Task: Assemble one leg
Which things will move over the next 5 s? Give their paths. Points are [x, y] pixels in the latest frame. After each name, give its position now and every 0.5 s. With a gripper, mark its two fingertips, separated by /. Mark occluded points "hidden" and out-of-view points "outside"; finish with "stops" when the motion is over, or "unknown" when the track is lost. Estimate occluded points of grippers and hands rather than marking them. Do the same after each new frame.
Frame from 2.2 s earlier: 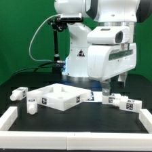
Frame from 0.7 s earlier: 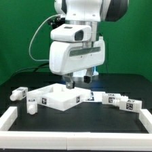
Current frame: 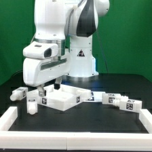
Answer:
white square tabletop: [59, 96] [59, 96] [70, 92] [81, 89] [91, 85] [97, 93] [102, 100] [110, 111] [119, 122] stops
gripper: [43, 96]/[55, 90] [43, 105]/[54, 98] [44, 104]/[51, 100] [46, 99]/[47, 98] [62, 84]/[63, 84] [71, 97]/[73, 96] [68, 101]/[70, 101] [82, 122]/[84, 122] [83, 126]/[85, 126] [77, 124]/[93, 126] [98, 97]/[122, 97]

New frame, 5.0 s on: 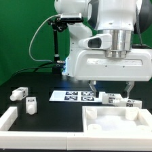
white table leg: [128, 105] [128, 105] [128, 105] [128, 105] [128, 105] [128, 105] [128, 105] [127, 101] [125, 91] [118, 76] [96, 87]
gripper: [98, 97]/[122, 97] [108, 97]/[129, 97] [125, 89]/[143, 88] [134, 91]/[145, 90] [135, 92]/[144, 90] [138, 104]/[147, 100] [132, 109]/[141, 105] [134, 108]/[139, 106] [131, 98]/[135, 97] [117, 78]/[125, 78] [95, 84]/[105, 84]

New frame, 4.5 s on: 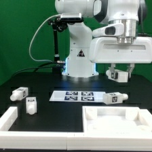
white table leg: [118, 76] [96, 87] [79, 97] [80, 98] [81, 100] [81, 100] [81, 100] [82, 99] [89, 92] [103, 80] [116, 85]
gripper: [117, 78]/[125, 78] [95, 84]/[105, 84] [75, 101]/[84, 102] [77, 103]/[86, 104] [76, 95]/[97, 94] [75, 94]/[95, 93] [70, 99]/[90, 98] [75, 101]/[95, 102] [80, 101]/[89, 101] [99, 81]/[109, 81] [101, 89]/[112, 89]

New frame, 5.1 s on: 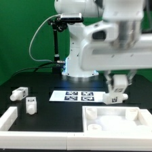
white table leg: [119, 87] [126, 88] [134, 97] [143, 107] [147, 112] [146, 115] [144, 116] stops
gripper: [107, 88]/[118, 88] [123, 82]/[135, 82] [128, 86]/[140, 86] [138, 101]/[150, 100] [143, 105]/outside [140, 109]/[151, 108] [134, 107]/outside [132, 106]/outside [137, 107]/outside [139, 107]/[151, 108] [141, 107]/[150, 110]

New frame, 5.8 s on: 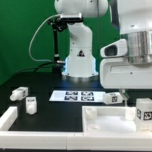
gripper: [132, 107]/outside [129, 113]/outside [136, 112]/[150, 112] [136, 110]/[147, 113] [139, 109]/[147, 114] [134, 108]/outside [131, 113]/outside [139, 113]/outside [142, 112]/outside [144, 112]/[151, 116] [147, 112]/[146, 116]

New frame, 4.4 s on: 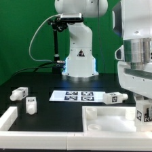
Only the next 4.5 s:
white square tabletop: [119, 122] [119, 122] [119, 122] [119, 122] [119, 122] [119, 122] [119, 122] [119, 121] [119, 120] [119, 119]
gripper: [143, 112]/[150, 116] [146, 112]/[147, 116] [150, 112]/[146, 117] [148, 108]/[148, 116] [142, 105]/outside [130, 109]/outside [137, 110]/[149, 113] [138, 109]/[144, 114] [141, 108]/[140, 113] [141, 108]/[139, 113]

